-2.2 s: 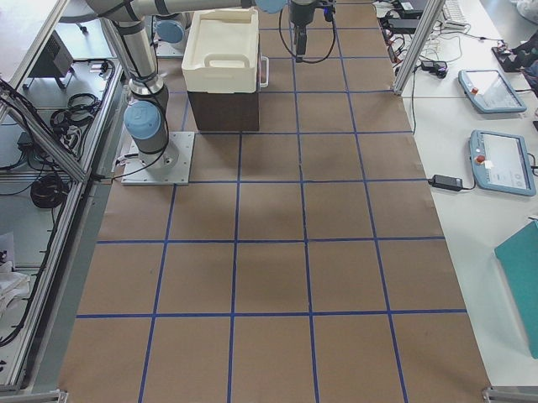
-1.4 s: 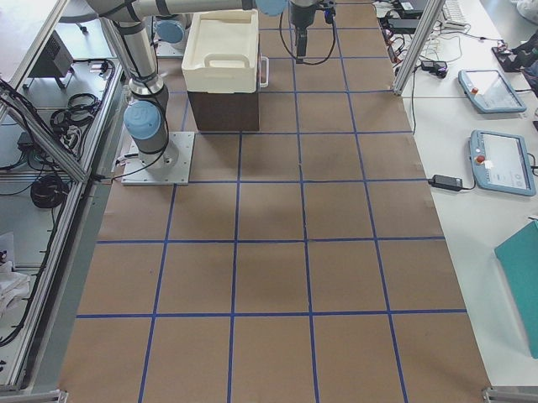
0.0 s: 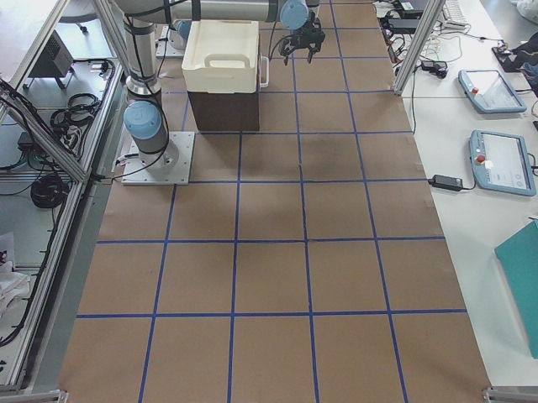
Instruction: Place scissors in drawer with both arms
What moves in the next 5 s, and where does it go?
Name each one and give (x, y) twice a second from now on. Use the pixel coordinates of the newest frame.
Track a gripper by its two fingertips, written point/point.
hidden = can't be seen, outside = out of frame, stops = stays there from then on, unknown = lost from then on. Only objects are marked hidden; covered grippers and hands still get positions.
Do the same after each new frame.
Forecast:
robot's left gripper: outside outside outside (313, 2)/(298, 3) (315, 7)/(300, 7) (314, 11)/(299, 11) (313, 13)/(300, 13) stops
robot's right gripper: (308, 63)/(286, 65) (301, 65)/(280, 64) (296, 69)/(276, 65) (290, 72)/(270, 66) (286, 76)/(267, 69) (284, 79)/(266, 71) (283, 79)/(264, 71) (281, 81)/(263, 73) (279, 83)/(261, 75) (281, 85)/(263, 77) (290, 82)/(272, 77)

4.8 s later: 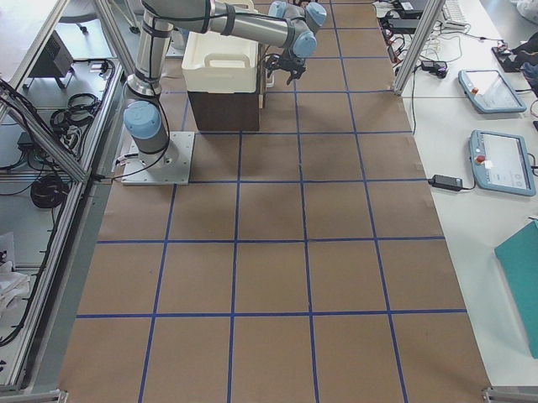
wooden drawer with white handle: (240, 76) (248, 74) (254, 73) (255, 74) (258, 76) (264, 76) (269, 76) (272, 77) (275, 78) stops
robot's left gripper: (310, 14)/(304, 14) (310, 14)/(304, 14) (311, 5)/(304, 4) outside outside outside outside outside stops
robot's right gripper: (286, 84)/(268, 77) (295, 80)/(276, 76) (302, 74)/(283, 72) (305, 74)/(286, 72) (309, 74)/(290, 73) (313, 75)/(294, 74) (319, 77)/(300, 76) (322, 76)/(303, 76) (326, 77)/(307, 77) stops

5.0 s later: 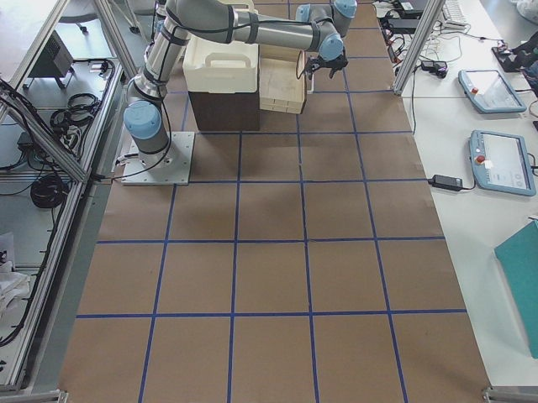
orange-handled scissors: hidden hidden hidden hidden hidden hidden (285, 57) (282, 62) (280, 66) (278, 70) (277, 72)
robot's left gripper: outside outside (288, 1)/outside (293, 18)/(284, 17) (296, 36)/(287, 36) (295, 50)/(286, 50) (290, 62)/(282, 61) (289, 67)/(280, 66) (286, 70)/(278, 69) (283, 72)/(275, 71) (285, 72)/(273, 71)
robot's right gripper: (330, 78)/(311, 79) (330, 68)/(310, 70) (330, 61)/(313, 68) (330, 58)/(319, 72) (323, 57)/(319, 73) (318, 52)/(317, 69) (312, 51)/(312, 69) stops

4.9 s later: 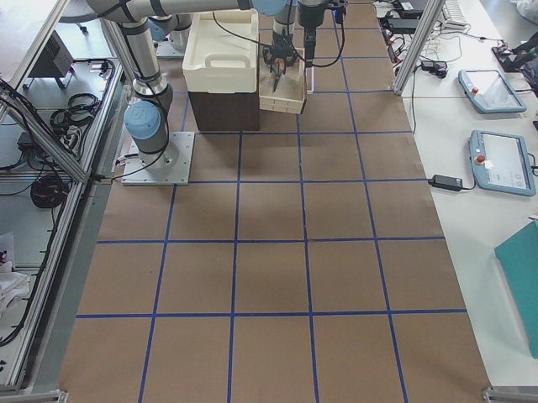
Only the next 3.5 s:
robot's left gripper: (284, 73)/(274, 71) (293, 63)/(272, 62) (299, 35)/(278, 37) (305, 1)/(287, 7) outside/(287, 1) outside outside outside

